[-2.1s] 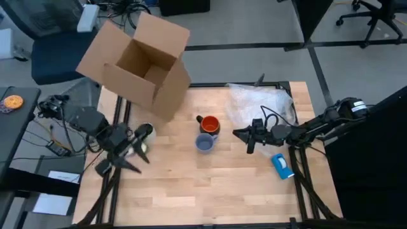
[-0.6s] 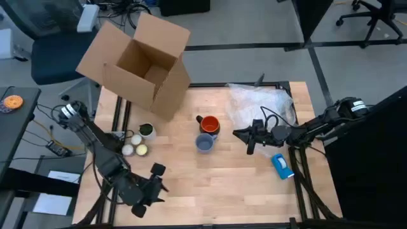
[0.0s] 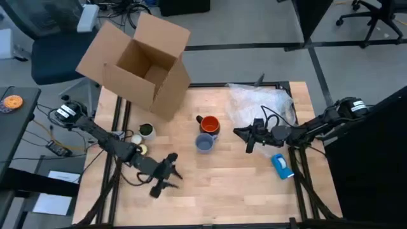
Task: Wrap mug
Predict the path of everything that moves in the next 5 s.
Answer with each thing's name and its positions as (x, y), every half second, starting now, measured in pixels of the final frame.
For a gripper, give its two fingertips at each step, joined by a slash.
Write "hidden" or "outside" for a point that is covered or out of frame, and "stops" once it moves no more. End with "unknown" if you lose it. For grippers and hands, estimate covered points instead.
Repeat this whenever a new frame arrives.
clear bubble wrap sheet: (263, 119) (263, 119) (263, 119) (263, 119) (263, 119) (263, 120) (263, 120) (264, 121) (260, 119) (227, 130) (216, 149)
left gripper: (182, 179)/(179, 188) (184, 155)/(184, 163) (184, 157)/(184, 165) (184, 158)/(184, 166) (183, 160)/(184, 167) (184, 157)/(185, 164) (185, 154)/(187, 161) stops
right gripper: (233, 130)/(233, 132) (233, 130)/(233, 132) (227, 133)/(227, 135) (220, 136)/(220, 138) (213, 139)/(213, 142) (219, 135)/(220, 138) (225, 130)/(227, 133) (231, 126)/(233, 129) (228, 128)/(229, 130) (218, 138)/(219, 140) (217, 157)/(217, 159)

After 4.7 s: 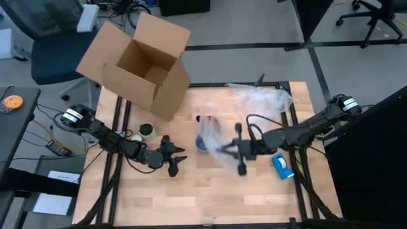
clear bubble wrap sheet: (216, 141) (217, 153) (218, 165) (219, 175) (217, 173) (215, 170) (217, 172) (220, 173) (223, 173) stops
left gripper: (185, 149)/(188, 156) (187, 154)/(188, 161) (189, 158)/(189, 166) (190, 163)/(190, 171) (189, 168)/(188, 176) (189, 172)/(187, 181) (188, 174)/(186, 182) (188, 175)/(185, 183) (189, 174)/(186, 181) (191, 169)/(189, 177) (191, 164)/(190, 171)
right gripper: (216, 149)/(216, 151) (218, 160)/(218, 163) (219, 172)/(219, 175) (221, 181)/(221, 184) (225, 174)/(224, 176) (228, 167)/(228, 169) (232, 168)/(232, 170) (235, 168)/(235, 170) (236, 167)/(236, 169) (234, 164)/(233, 166) (231, 162)/(230, 164)

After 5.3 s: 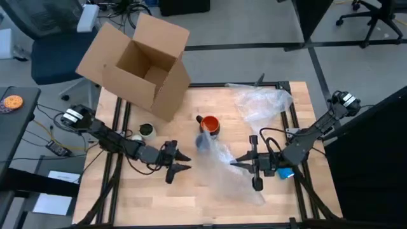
clear bubble wrap sheet: (226, 172) (229, 176) (228, 177) (227, 176) (224, 174) (217, 170) (211, 167) (204, 172) (198, 182) (192, 191) (188, 191)
left gripper: (191, 160)/(191, 167) (195, 164)/(194, 171) (201, 170)/(198, 176) (202, 174)/(201, 177) (199, 166)/(199, 167) (194, 150)/(194, 151) (190, 134)/(189, 135) (184, 136)/(184, 138) (179, 151)/(178, 152) (171, 163)/(170, 165) (154, 166)/(153, 168)
right gripper: (230, 162)/(230, 164) (232, 169)/(232, 171) (231, 169)/(231, 171) (231, 170)/(231, 172) (230, 169)/(230, 173) (228, 164)/(229, 171) (226, 160)/(228, 169) (225, 154)/(226, 164) (224, 149)/(224, 158) (221, 146)/(220, 154) (206, 156)/(206, 163)

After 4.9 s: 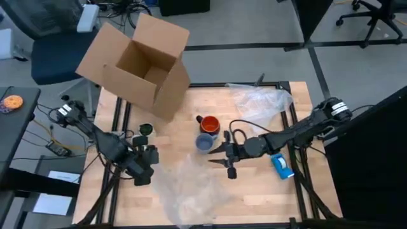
clear bubble wrap sheet: (189, 192) (184, 189) (186, 189) (188, 188) (188, 187) (188, 187) (189, 186) (193, 183) (195, 182) (194, 180) (194, 175)
left gripper: (155, 167)/(153, 169) (151, 165)/(149, 167) (160, 163)/(158, 164) (167, 161)/(166, 163) (170, 163)/(169, 165) (174, 161)/(174, 163) (172, 167)/(171, 168) (165, 173)/(164, 175) (162, 179)/(161, 181) (163, 178)/(161, 180) (162, 169)/(161, 171)
right gripper: (207, 153)/(208, 161) (198, 169)/(200, 174) (201, 173)/(202, 176) (203, 176)/(204, 178) (202, 174)/(203, 176) (199, 169)/(201, 171) (204, 164)/(205, 166) (209, 159)/(210, 161) (207, 157)/(209, 159) (204, 154)/(206, 156) (204, 149)/(205, 151)

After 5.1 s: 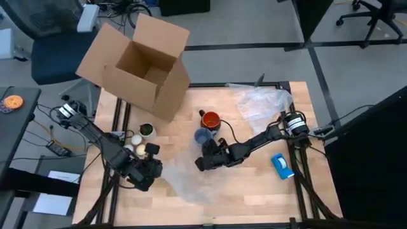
clear bubble wrap sheet: (194, 174) (198, 165) (194, 168) (192, 171) (192, 172) (192, 173) (192, 174) stops
blue mug: (203, 137) (205, 128) (207, 125) (207, 125) (207, 125) (207, 125) (207, 125) (207, 125) (207, 125) (207, 125) (200, 139)
black mug with red interior: (211, 121) (213, 114) (214, 109) stops
left gripper: (162, 167)/(161, 169) (168, 158)/(167, 160) (161, 174)/(160, 176) (156, 173)/(155, 175) (153, 166)/(150, 172) (151, 165)/(146, 177) (150, 167)/(145, 180) (150, 173)/(145, 188) (151, 176)/(149, 186) stops
right gripper: (203, 148)/(205, 150) (204, 139)/(205, 141) (209, 136)/(211, 138) (215, 141)/(216, 143) (212, 143)/(212, 148) (211, 140)/(209, 150) (208, 133)/(207, 145) (206, 122)/(204, 132) (207, 122)/(207, 130) (209, 126)/(209, 129) (202, 142)/(203, 145)

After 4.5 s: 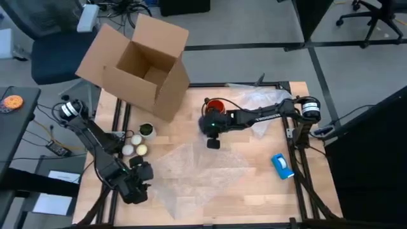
clear bubble wrap sheet: (195, 175) (195, 175) (195, 175) (195, 175) (196, 175) (197, 174) (199, 174) (200, 172) (200, 171) stops
blue mug: (207, 125) (200, 139) (194, 153) (185, 170) (182, 180) (183, 181) stops
left gripper: (153, 176)/(151, 185) (153, 177)/(152, 186) (154, 178)/(153, 187) (155, 180)/(153, 190) (155, 183)/(153, 193) (156, 184)/(155, 193) (160, 187)/(159, 191) (163, 188)/(162, 190) (163, 188)/(163, 190) (167, 183)/(166, 185) (168, 178)/(167, 180)
right gripper: (209, 126)/(209, 129) (202, 142)/(203, 145) (195, 159)/(196, 161) (187, 177)/(188, 180) (185, 187)/(185, 190) (186, 188)/(187, 190) (187, 187)/(188, 190) (186, 187)/(187, 190) (184, 184)/(186, 190) (178, 179)/(180, 187) (181, 181)/(184, 190)

